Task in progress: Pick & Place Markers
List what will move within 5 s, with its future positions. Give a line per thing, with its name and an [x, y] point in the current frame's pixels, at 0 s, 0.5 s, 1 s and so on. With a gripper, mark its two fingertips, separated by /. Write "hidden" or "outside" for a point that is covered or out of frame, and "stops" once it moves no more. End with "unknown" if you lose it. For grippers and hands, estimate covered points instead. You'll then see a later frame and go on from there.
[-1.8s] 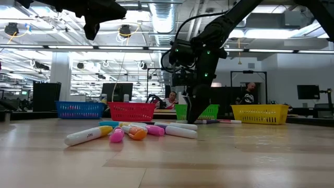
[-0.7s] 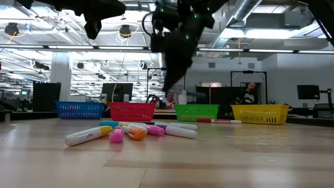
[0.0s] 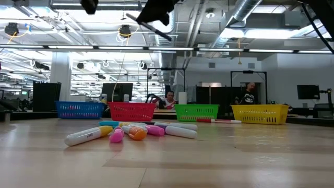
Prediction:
purple-capped marker: [149, 27] [147, 13] [145, 8] [142, 4] [139, 1] [138, 1] [137, 1] [137, 1] [137, 1] [134, 7] [125, 39]
robot's left gripper: outside outside [119, 6]/outside [131, 9]/[131, 0] [138, 6]/outside [138, 0]/outside outside outside outside [137, 0]/outside [130, 43]/[131, 42]
robot's right gripper: [138, 22]/[139, 22] [136, 6]/[136, 7] [134, 0]/[134, 1] outside outside outside outside outside outside outside [184, 8]/[186, 18]

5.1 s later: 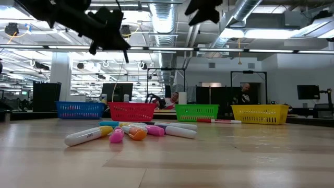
purple-capped marker: [124, 45] [126, 73] [135, 76] hidden hidden hidden hidden hidden hidden hidden hidden
robot's left gripper: [129, 49]/[130, 48] [132, 82]/[133, 82] [137, 87]/[139, 87] [129, 92]/[132, 91] [140, 42]/[142, 37] outside outside [138, 4]/outside [139, 9]/[141, 3] stops
robot's right gripper: [186, 16]/[189, 25] [181, 28]/[184, 39] [185, 45]/[189, 53] [187, 48]/[190, 55] [217, 79]/[222, 83] [224, 103]/[227, 103] [237, 122]/[234, 119] [235, 122]/[230, 118] [227, 119]/[226, 118] [223, 117]/[222, 116] [223, 117]/[222, 116]

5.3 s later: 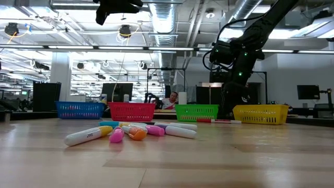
red-capped marker: [219, 121] [219, 121] [219, 121] [219, 121] [219, 122] [217, 115] [209, 88] [196, 45] [192, 12] [192, 6] [191, 5]
robot's left gripper: [140, 11]/[142, 5] [140, 11]/[142, 5] [140, 10]/[142, 5] [140, 10]/[142, 4] [140, 10]/[142, 4] [140, 10]/[142, 4] [140, 9]/[142, 3] outside [158, 1]/outside outside outside
robot's right gripper: [222, 117]/[221, 116] [222, 116]/[221, 116] [225, 129]/[224, 128] [223, 125]/[223, 124] [225, 127]/[225, 127] [227, 124]/[227, 124] [215, 95]/[215, 95] [195, 44]/[195, 45] [191, 12]/[191, 13] [190, 5]/[190, 6] [190, 4]/[190, 6]

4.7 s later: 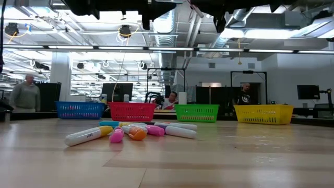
red-capped marker: [191, 5] [191, 5] [189, 4] [189, 4] [188, 4] [188, 4] [188, 4] [188, 4] [188, 4] [188, 5] [177, 15]
robot's left gripper: [177, 3]/outside outside outside outside outside outside outside stops
robot's right gripper: [190, 4]/[190, 6] [190, 4]/[190, 6] [188, 5]/[188, 6] [188, 3]/[187, 5] [188, 4]/[187, 5] [188, 6]/[188, 8] [188, 6]/[188, 7] [188, 5]/[188, 8] outside/[187, 6] outside/[187, 12] [190, 2]/[192, 16]

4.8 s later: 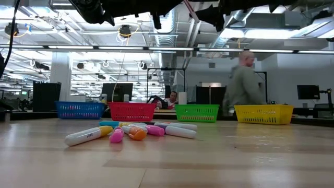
red-capped marker: [188, 5] [161, 29] [131, 61] [120, 81] [127, 76] hidden hidden hidden hidden hidden hidden
robot's left gripper: outside [172, 11]/[172, 8] [138, 53]/[140, 53] [121, 82]/[123, 82] [132, 70]/[133, 70] [130, 71]/[132, 71] [130, 71]/[132, 71] [136, 38]/[137, 35] outside outside outside
robot's right gripper: [188, 0]/[189, 15] [197, 3]/[199, 16] [201, 15]/[203, 28] [201, 15]/[203, 28] [201, 16]/[203, 28] [201, 16]/[203, 28] [201, 16]/[203, 28] [198, 17]/[199, 30] [172, 38]/[176, 54] [162, 23]/[167, 43] [193, 5]/[197, 15]

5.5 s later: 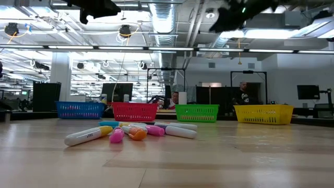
robot's right gripper: [208, 31]/[214, 33] [193, 81]/[196, 83] [197, 105]/[198, 105] [197, 105]/[197, 105] [198, 114]/[198, 114] [196, 118]/[196, 118] [194, 113]/[194, 113] [196, 111]/[196, 111] [200, 112]/[199, 112] [204, 114]/[201, 114] [206, 122]/[204, 121]

